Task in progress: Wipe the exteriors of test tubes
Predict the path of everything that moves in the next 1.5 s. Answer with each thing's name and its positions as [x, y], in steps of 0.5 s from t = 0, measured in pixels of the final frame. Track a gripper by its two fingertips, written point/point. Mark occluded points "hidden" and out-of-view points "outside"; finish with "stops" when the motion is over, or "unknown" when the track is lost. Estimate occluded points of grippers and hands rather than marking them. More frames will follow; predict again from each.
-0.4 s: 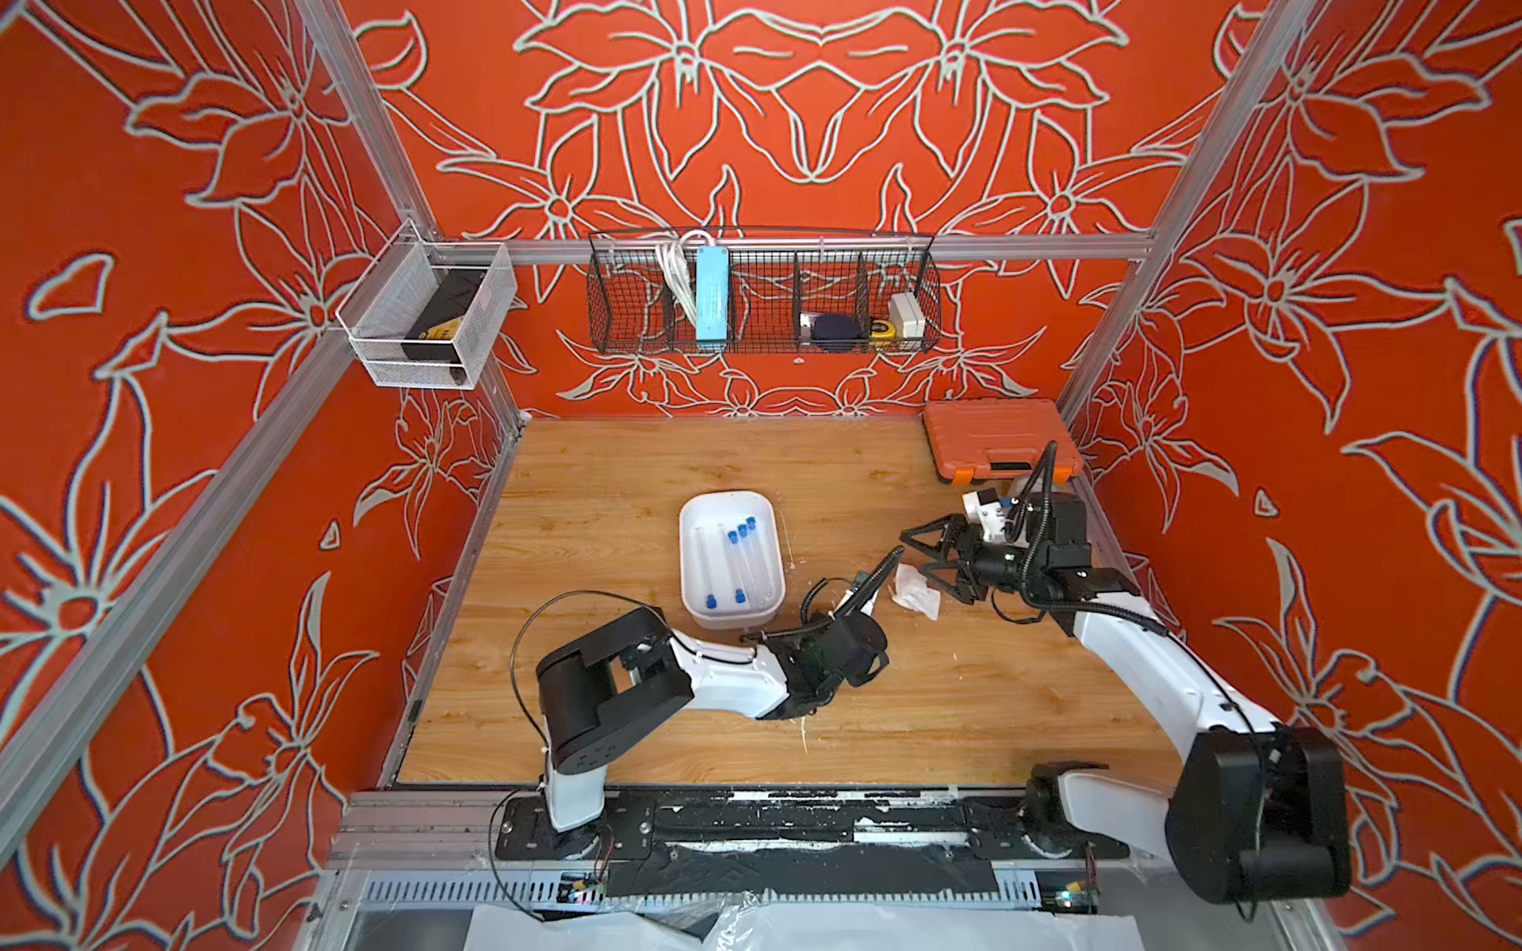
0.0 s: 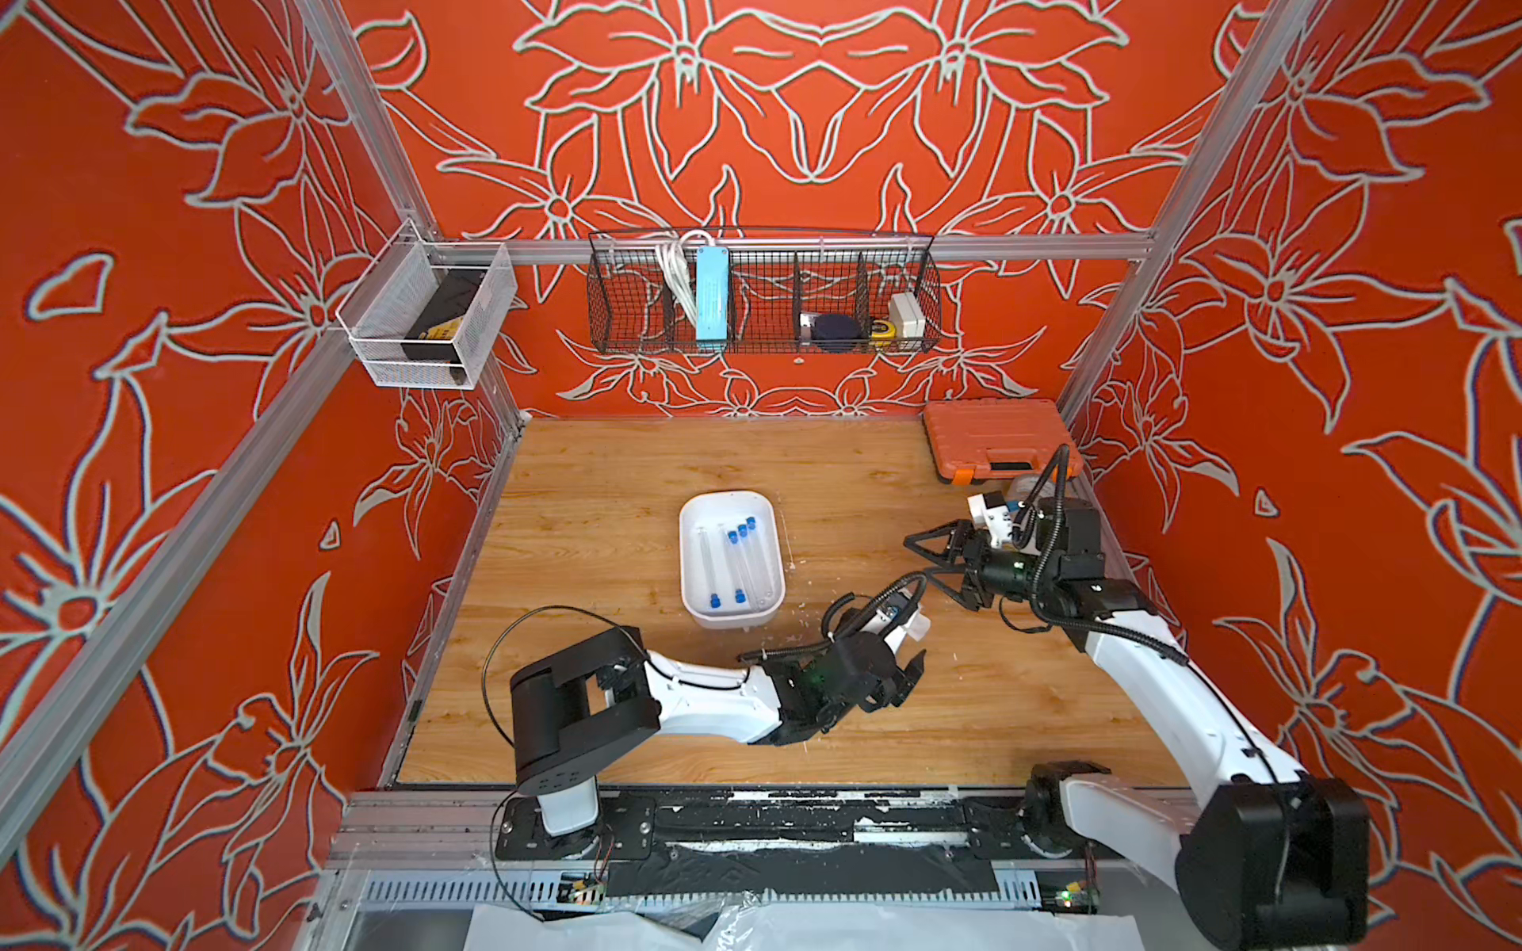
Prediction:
left gripper: [920, 587]/[923, 656] [764, 563]/[786, 601] [618, 540]/[659, 550] [621, 544]/[659, 561]
right gripper: [906, 540]/[925, 578] [934, 542]/[942, 577] [961, 544]/[959, 575] [963, 533]/[961, 566]

